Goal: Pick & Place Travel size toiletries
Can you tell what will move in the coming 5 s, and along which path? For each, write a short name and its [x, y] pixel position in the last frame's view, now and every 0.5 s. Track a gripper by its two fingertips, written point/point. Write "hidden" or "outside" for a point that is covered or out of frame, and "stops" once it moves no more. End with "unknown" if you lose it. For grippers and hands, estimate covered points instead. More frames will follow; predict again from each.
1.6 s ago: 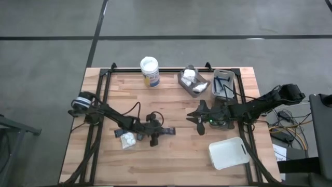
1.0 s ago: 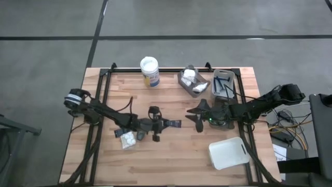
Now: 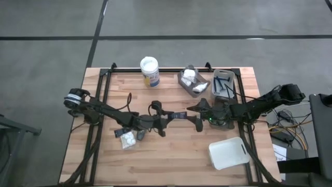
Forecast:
dark toiletry tube: [178, 115] [178, 114] [178, 113] [178, 115] [177, 117] [183, 126] [199, 138] [221, 152] hidden hidden hidden
robot's left gripper: [173, 111]/[174, 116] [173, 110]/[174, 115] [173, 110]/[174, 114] [173, 109]/[174, 114] [171, 112]/[172, 120] [165, 116]/[165, 125] [163, 118]/[163, 126] stops
robot's right gripper: [184, 117]/[186, 109] [184, 117]/[185, 111] [184, 115]/[185, 113] [184, 114]/[184, 114] [185, 116]/[185, 116] [188, 124]/[188, 124] [203, 135]/[203, 135] [224, 151]/[224, 151] [228, 142]/[228, 142] [228, 140]/[228, 140] [225, 142]/[225, 142]

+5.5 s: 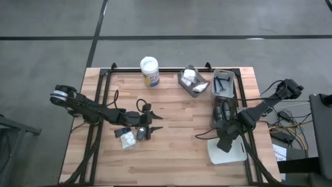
robot's left gripper: [163, 118]/[163, 126] [163, 118]/[163, 126] [161, 118]/[161, 126] [161, 122]/[161, 131] [159, 125]/[158, 133] [158, 125]/[157, 133] [153, 131]/[151, 139] [141, 132]/[140, 140] [139, 132]/[139, 139] [138, 130]/[141, 137] [138, 130]/[141, 136]
robot's right gripper: [224, 143]/[225, 141] [223, 150]/[225, 145] [213, 143]/[213, 138] [196, 140]/[195, 135] [195, 144]/[194, 141] [194, 143]/[194, 141] [195, 143]/[194, 141] [192, 139]/[191, 134] [193, 140]/[191, 131] stops

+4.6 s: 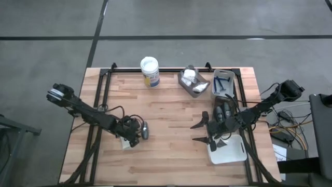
gray toiletry bottle: [145, 131] [146, 131] [147, 131] [148, 130] [149, 130] [152, 127] [154, 127] [158, 125] [167, 121] [172, 121] [173, 121]
robot's left gripper: [138, 130]/[140, 137] [138, 129]/[141, 136] [150, 127]/[149, 135] [149, 130]/[147, 138] [146, 128]/[144, 136] [147, 123]/[148, 131] [149, 124]/[150, 130] [154, 125]/[156, 132] [160, 117]/[162, 124] [165, 116]/[166, 123] [170, 116]/[171, 123]
robot's right gripper: [192, 139]/[190, 129] [192, 139]/[190, 129] [192, 138]/[190, 130] [192, 139]/[190, 130] [192, 139]/[190, 130] [192, 140]/[190, 130] [192, 139]/[190, 130] [191, 135]/[190, 128] [188, 120]/[189, 113] [185, 117]/[187, 110] [177, 122]/[179, 114]

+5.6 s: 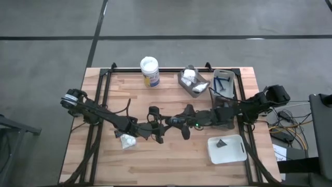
gray toiletry bottle: [174, 121] [175, 121] [182, 120] [198, 116] [218, 114] hidden hidden hidden hidden hidden hidden
robot's left gripper: [170, 116]/[172, 123] [170, 115]/[172, 123] [168, 119]/[168, 130] [163, 127]/[162, 137] stops
robot's right gripper: [171, 124]/[173, 118] [172, 124]/[174, 119] [179, 123]/[180, 117] [194, 118]/[196, 113] [215, 117]/[218, 113] [229, 121]/[234, 118] [232, 121]/[237, 118] [226, 120]/[232, 117] [225, 120]/[231, 116] [224, 120]/[230, 116] [222, 121]/[230, 116]

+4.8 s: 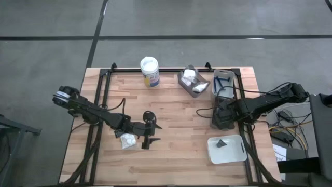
clear bag of white cotton: [128, 140] [128, 140] [128, 140] [128, 140] [128, 140] [131, 138] [137, 136] [144, 133] [152, 126] [155, 123] [157, 123]
robot's left gripper: [162, 128]/[161, 138] [159, 129]/[158, 139] [156, 128]/[155, 138] [143, 133]/[143, 143] [131, 133]/[133, 142] [131, 131]/[132, 138] [139, 137]/[139, 139] [146, 133]/[146, 133] [154, 125]/[154, 125] [157, 122]/[157, 122] [158, 123]/[158, 123]
robot's right gripper: [223, 121]/[230, 116] [221, 121]/[229, 114] [216, 115]/[224, 109] [199, 117]/[203, 109] [191, 121]/[194, 113] [190, 121]/[193, 114] [186, 121]/[189, 114] [183, 122]/[185, 114] [178, 122]/[180, 114] [164, 128]/[165, 121] [164, 127]/[164, 122]

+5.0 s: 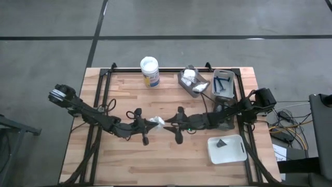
clear bag of white cotton: [157, 123] [157, 124] [160, 122] [164, 120] [171, 111] [185, 90] [192, 83] [194, 82] stops
robot's left gripper: [158, 123]/[158, 123] [158, 124]/[158, 124] [158, 123]/[159, 127] [156, 122]/[157, 128] [153, 123]/[155, 129] stops
robot's right gripper: [163, 127]/[164, 122] [164, 125]/[164, 125] [164, 125]/[164, 125] [166, 126]/[166, 126] [176, 112]/[176, 112] [189, 91]/[189, 91] [196, 85]/[196, 85] [199, 83]/[199, 83] [199, 83]/[199, 83] [198, 84]/[200, 82] [197, 85]/[202, 82]

